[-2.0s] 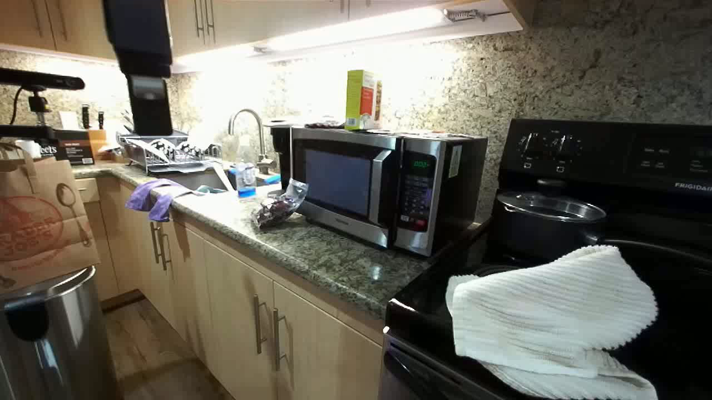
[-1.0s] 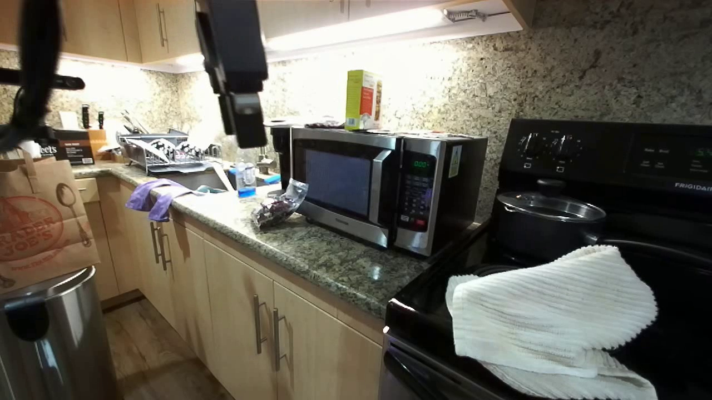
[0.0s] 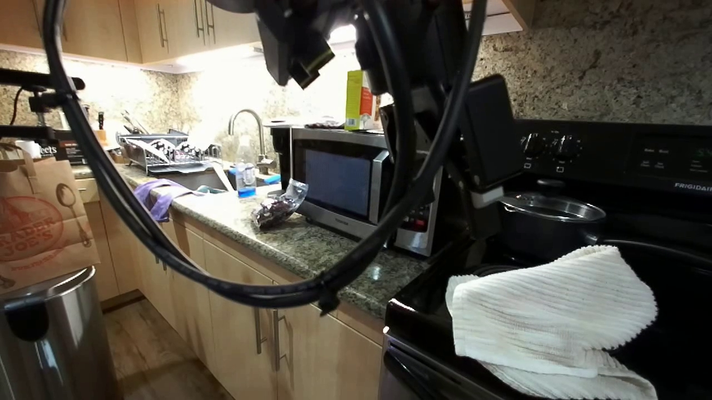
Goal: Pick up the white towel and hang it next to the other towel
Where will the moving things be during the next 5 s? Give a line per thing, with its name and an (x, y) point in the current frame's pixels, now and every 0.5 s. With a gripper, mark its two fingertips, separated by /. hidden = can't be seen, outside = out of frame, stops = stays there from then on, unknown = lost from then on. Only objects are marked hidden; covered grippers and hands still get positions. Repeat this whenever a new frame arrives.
white ribbed towel: (553, 320) (553, 320) (553, 320) (553, 320) (553, 320) (554, 321) (553, 314) (551, 295) (581, 254) (600, 225) (593, 212)
black robot gripper: (486, 234)/(416, 202) (478, 271)/(420, 233) (489, 317)/(450, 271) (500, 323)/(476, 281) (508, 320)/(491, 292) (516, 318)/(506, 302) (536, 288)/(531, 280) (575, 217)/(571, 209) (633, 124)/(626, 118) (665, 73)/(656, 68) outside

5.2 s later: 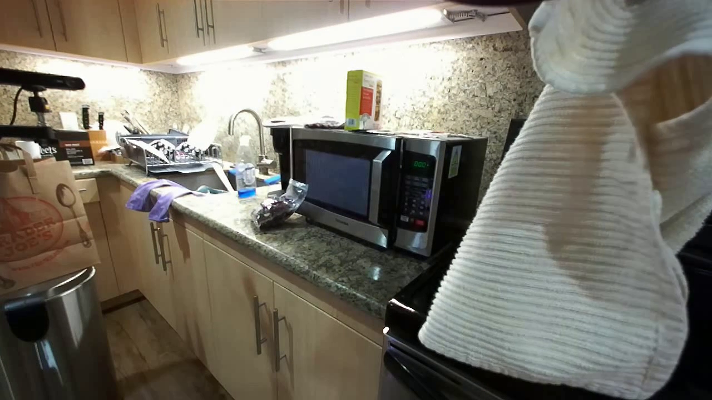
white ribbed towel: (590, 207) (588, 200) (537, 199) (559, 228) (602, 264) (609, 284) (607, 303) (614, 311) (613, 321) (612, 331) (612, 341)
black robot gripper: outside outside (557, 8)/(551, 3) (619, 33)/(606, 31) (695, 66)/(674, 67) (710, 101)/(692, 101) (710, 156)/(692, 153) outside outside outside outside

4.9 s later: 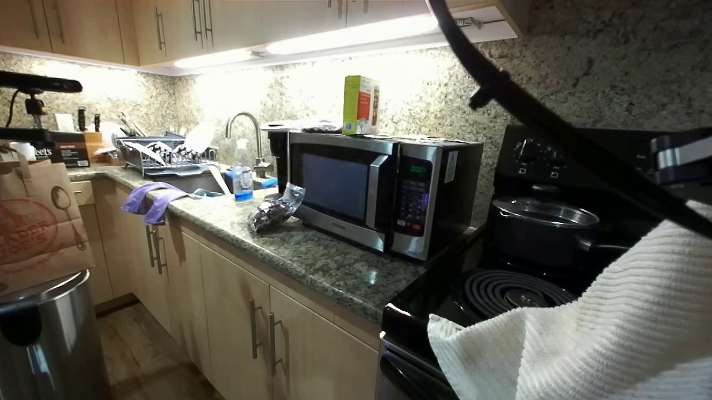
white ribbed towel: (612, 339) (612, 346) (612, 322) (614, 311) (616, 302) (600, 302) (556, 305) (475, 279) (394, 253) (357, 236) (371, 229)
black robot gripper: outside outside outside outside outside (662, 164)/(643, 163) (580, 177)/(562, 175) (509, 131)/(491, 131) (438, 86)/(420, 87) (400, 61)/(382, 63) outside

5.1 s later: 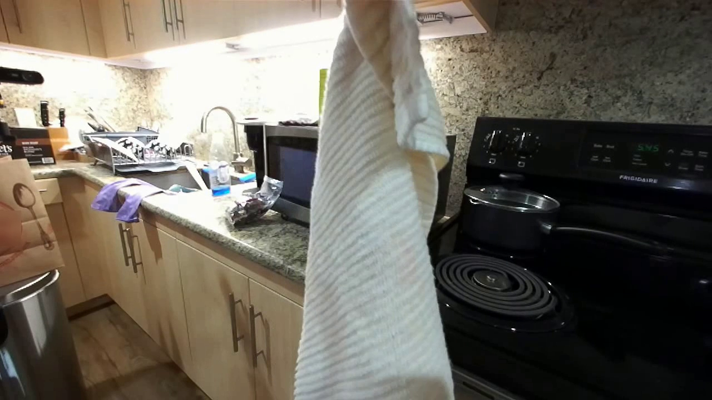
white ribbed towel: (373, 228) (419, 285) (464, 304) (540, 350) hidden hidden hidden (408, 389) hidden hidden hidden
black robot gripper: outside (441, 120)/(416, 123) (486, 172)/(452, 178) (534, 272)/(495, 278) outside outside outside (441, 393)/(409, 397) outside outside outside

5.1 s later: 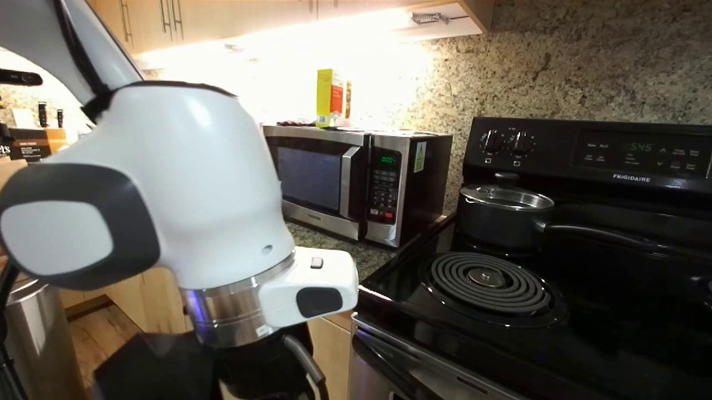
white ribbed towel: hidden hidden (358, 372) (439, 357) (532, 339) (508, 337) (498, 338) (490, 339) stops
black robot gripper: outside outside (373, 340)/(360, 332) (457, 297)/(445, 289) (555, 248)/(542, 240) (512, 246)/(500, 239) (502, 252)/(483, 238) (493, 260)/(467, 238) (447, 247)/(418, 223) (364, 273)/(333, 244) (277, 323)/(247, 280)

